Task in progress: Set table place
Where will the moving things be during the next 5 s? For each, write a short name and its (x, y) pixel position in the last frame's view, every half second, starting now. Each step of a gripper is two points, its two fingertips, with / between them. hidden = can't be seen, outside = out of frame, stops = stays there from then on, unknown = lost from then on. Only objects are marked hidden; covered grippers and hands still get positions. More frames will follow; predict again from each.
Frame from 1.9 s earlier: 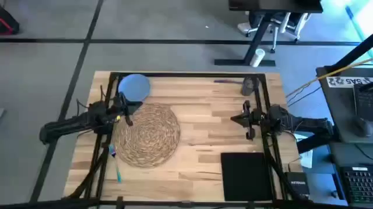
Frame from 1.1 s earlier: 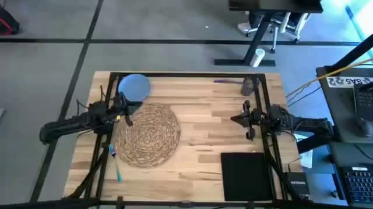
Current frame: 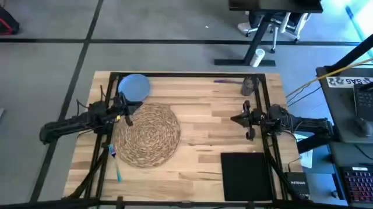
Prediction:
round woven placemat: (146, 135) (146, 135) (146, 135) (146, 135) (146, 135) (146, 135) (146, 135) (146, 135) (158, 131) (170, 126) (175, 118)
left gripper: (143, 103)/(143, 104) (143, 103)/(143, 104) (143, 103)/(143, 104) (142, 100)/(142, 102) (136, 94)/(136, 96) (148, 99)/(148, 101) (157, 109)/(157, 110) (162, 124)/(161, 125) (172, 119)/(171, 121) (182, 114)/(181, 116) (184, 104)/(183, 106)
right gripper: (230, 118)/(230, 119) (230, 118)/(230, 119) (230, 118)/(230, 119) (230, 118)/(230, 119) (230, 118)/(230, 119) (230, 118)/(230, 119) (230, 118)/(230, 119) (230, 118)/(230, 119) (232, 113)/(232, 115) (233, 109)/(233, 110) (250, 98)/(250, 99)

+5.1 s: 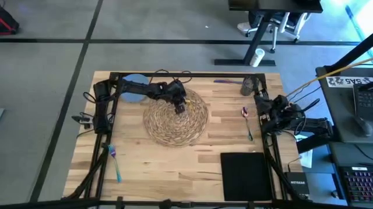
round woven placemat: (176, 117) (176, 116) (182, 116) stops
black cloth napkin: (247, 176) (247, 176) (247, 176) (247, 176) (247, 176) (247, 176) (247, 176) (247, 176) (237, 171) (234, 168) (231, 170)
left gripper: (184, 102)/(183, 104) (184, 106)/(182, 109) (190, 115)/(188, 117) (194, 112)/(193, 114) (187, 111)/(186, 112) (176, 112)/(175, 114) (165, 111)/(164, 113) (157, 112)/(156, 114) (157, 115)/(156, 117) (157, 120)/(156, 122) (155, 127)/(154, 129)
right gripper: (254, 95)/(254, 97) (247, 97)/(246, 99) (243, 103)/(242, 105) (237, 119)/(238, 121) (238, 126)/(240, 131) (236, 139)/(242, 145) (228, 150)/(235, 156) (226, 154)/(229, 157) (218, 147)/(220, 149) (215, 145)/(219, 148) (213, 150)/(217, 153)

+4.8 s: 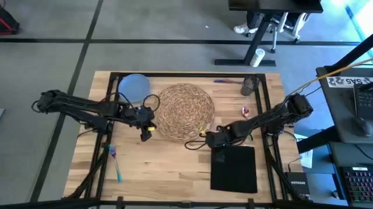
black cloth napkin: (234, 168) (227, 171) (226, 172) (225, 173) (223, 173) (216, 168) (210, 166) (209, 167) (212, 167) (217, 168) (225, 165)
right gripper: (216, 147)/(220, 152) (210, 153)/(212, 154) (214, 155)/(216, 157) (217, 156)/(220, 159) (219, 157)/(222, 159) (215, 150)/(217, 152) (209, 148)/(212, 151) (203, 153)/(207, 157) (207, 163)/(210, 166) (214, 172)/(216, 174) (219, 172)/(221, 175)

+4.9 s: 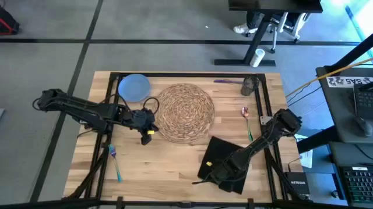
black cloth napkin: (225, 165) (225, 163) (225, 160) (223, 161) (219, 166) (216, 171) (213, 173) (212, 168) (210, 163) stops
left gripper: (159, 129)/(157, 131) (159, 129)/(158, 130) (160, 128)/(159, 130) (160, 128)/(159, 130) (160, 128)/(159, 130) (160, 128)/(159, 130) (160, 129)/(159, 130) (159, 130)/(158, 131) (158, 131)/(157, 132) (162, 129)/(161, 131) (171, 126)/(170, 128)
right gripper: (220, 172)/(222, 175) (214, 171)/(217, 174) (209, 169)/(212, 173) (206, 168)/(209, 172) (205, 169)/(208, 172) (205, 169)/(208, 171) (205, 167)/(207, 169) (203, 161)/(205, 164) (202, 156)/(204, 158) (199, 142)/(202, 146) (194, 113)/(195, 117)

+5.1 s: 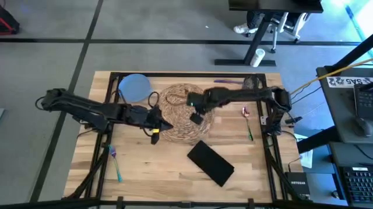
round woven placemat: (183, 113) (183, 113) (183, 113) (186, 111) (192, 106) stops
left gripper: (173, 126)/(173, 128) (180, 128)/(179, 129) (180, 128)/(179, 129) (179, 128)/(178, 129) (178, 128)/(178, 130) (178, 128)/(178, 130) (178, 127)/(178, 129) (178, 127)/(178, 128) (182, 127)/(181, 129) (188, 132)/(187, 134) (193, 137)/(190, 140)
right gripper: (192, 104)/(194, 108) (193, 93)/(195, 98) (192, 97)/(194, 100) (194, 96)/(196, 99) (199, 91)/(201, 94) (203, 95)/(205, 97) (207, 100)/(208, 103) (210, 106)/(212, 109) (218, 110)/(220, 113) (224, 112)/(225, 115) (226, 112)/(227, 115)

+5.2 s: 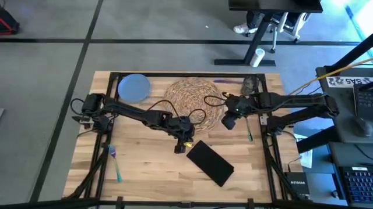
black cloth napkin: (210, 163) (210, 163) (210, 163) (210, 163) (210, 163) (210, 163) (210, 163) (210, 163) (210, 163) (209, 160) (206, 156)
left gripper: (194, 138)/(189, 142) (198, 140)/(191, 146) (200, 143)/(192, 149) (200, 145)/(193, 150) (197, 145)/(194, 148) (198, 140)/(195, 143) (201, 136)/(196, 139) (199, 144)/(192, 150) (196, 147)/(194, 149) (194, 143)/(192, 145) (196, 136)/(194, 138)

